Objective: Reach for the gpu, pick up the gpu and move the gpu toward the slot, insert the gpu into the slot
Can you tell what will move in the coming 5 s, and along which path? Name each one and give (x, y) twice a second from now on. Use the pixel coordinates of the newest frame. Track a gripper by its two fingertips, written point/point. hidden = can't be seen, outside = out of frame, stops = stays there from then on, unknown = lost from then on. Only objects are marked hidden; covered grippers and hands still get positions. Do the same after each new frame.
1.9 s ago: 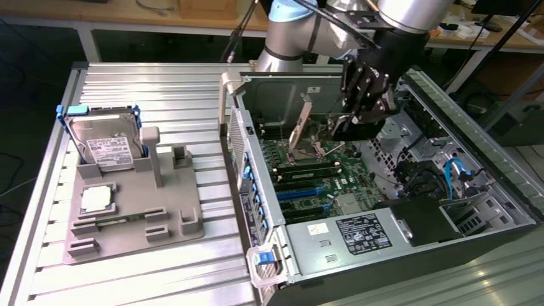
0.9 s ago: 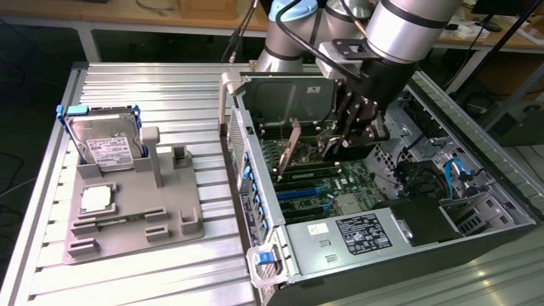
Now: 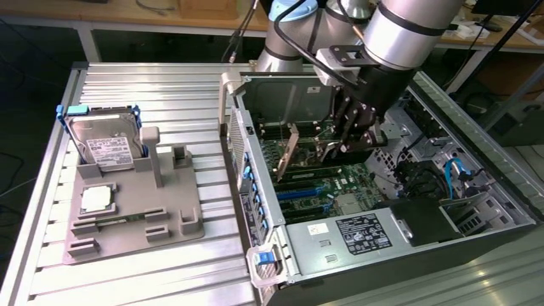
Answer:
graphics card: (326, 155) (323, 157) (320, 159) (318, 161) (316, 163) (314, 165) (313, 166) (312, 167) (311, 169) stops
gripper: (333, 145)/(337, 154) (329, 148)/(333, 156) (327, 150)/(331, 158) (325, 153)/(329, 161) (322, 156)/(326, 164) (319, 159)/(323, 167) (319, 160)/(323, 168) (317, 161)/(321, 169) (315, 162)/(319, 170) (314, 164)/(318, 172) (313, 166)/(317, 174)

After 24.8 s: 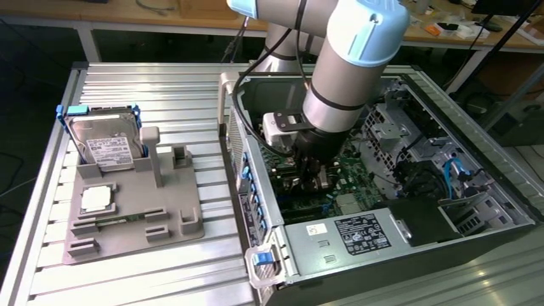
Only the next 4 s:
gripper: (296, 182)/(298, 190) (295, 182)/(298, 190) (295, 182)/(298, 190) (295, 182)/(298, 190) (295, 182)/(298, 190) (296, 176)/(300, 188) (298, 172)/(303, 183) (300, 168)/(304, 180) (302, 171)/(303, 173)

